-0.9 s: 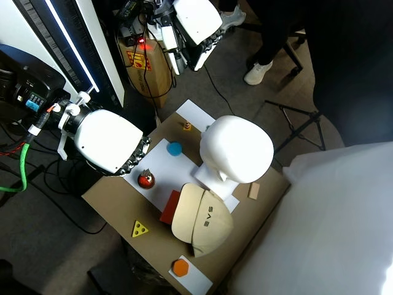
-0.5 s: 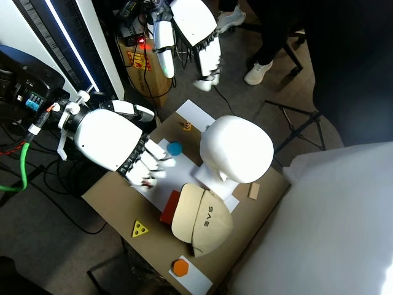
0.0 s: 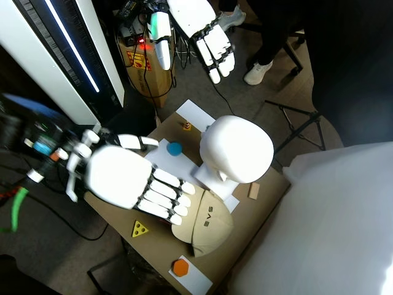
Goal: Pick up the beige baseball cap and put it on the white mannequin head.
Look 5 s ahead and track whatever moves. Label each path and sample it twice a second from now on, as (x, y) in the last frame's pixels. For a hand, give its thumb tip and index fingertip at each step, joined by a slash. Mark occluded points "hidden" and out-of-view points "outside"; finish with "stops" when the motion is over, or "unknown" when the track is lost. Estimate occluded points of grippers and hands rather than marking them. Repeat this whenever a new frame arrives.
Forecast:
beige baseball cap: (203, 219) (203, 219) (203, 219) (203, 219) (203, 219) (202, 219) (200, 219) (198, 218) (217, 217) (250, 215) (283, 213)
left robot hand: (158, 143)/(194, 191) (173, 192)/(201, 208) (178, 199)/(202, 210) (186, 206)/(208, 211) (194, 211)/(215, 213) (196, 211)/(213, 212) (196, 211)/(209, 210) (196, 210)/(205, 209) (218, 205)/(228, 201) (256, 196)/(269, 191) (294, 187)/(309, 181)
right robot hand: (166, 69)/(217, 82) (180, 71)/(232, 81) (184, 79)/(234, 88) (187, 85)/(234, 94) (187, 86)/(233, 96) (187, 85)/(233, 95) (188, 84)/(233, 93) (188, 82)/(233, 92) (186, 79)/(230, 89) (181, 75)/(225, 85) (176, 70)/(220, 81)

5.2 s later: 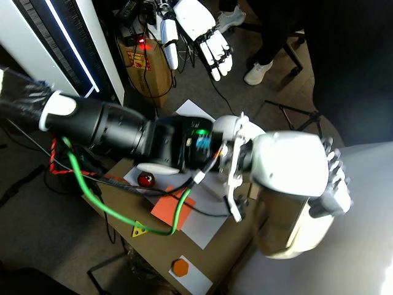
beige baseball cap: (296, 212) (288, 167) (266, 147) (249, 142) (236, 143) (230, 141) (231, 142) (231, 143) (230, 143) (228, 143) (226, 143)
left robot hand: (309, 183)/(325, 176) (275, 139)/(295, 131) (226, 118)/(245, 112) (206, 115)/(223, 110) (196, 117)/(213, 113) (192, 116)/(208, 113) (192, 117)/(208, 114) (193, 118)/(208, 115) (190, 120)/(207, 116) (182, 120)/(204, 116) (173, 121)/(203, 120)
right robot hand: (174, 68)/(217, 80) (170, 65)/(213, 77) (169, 63)/(211, 74) (170, 63)/(212, 75) (171, 63)/(212, 76) (171, 63)/(212, 76) (171, 63)/(212, 76) (171, 63)/(212, 77) (171, 67)/(212, 81) (173, 74)/(214, 88) (174, 73)/(219, 86)

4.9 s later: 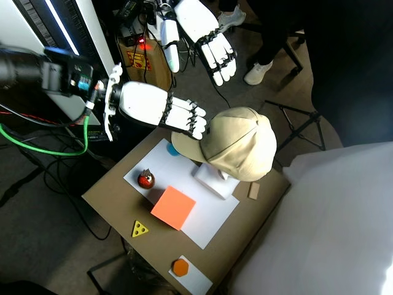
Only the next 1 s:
left robot hand: (173, 119)/(204, 113) (172, 128)/(199, 148) (146, 125)/(151, 141)
right robot hand: (175, 71)/(219, 85) (171, 77)/(216, 90) (170, 81)/(195, 85)

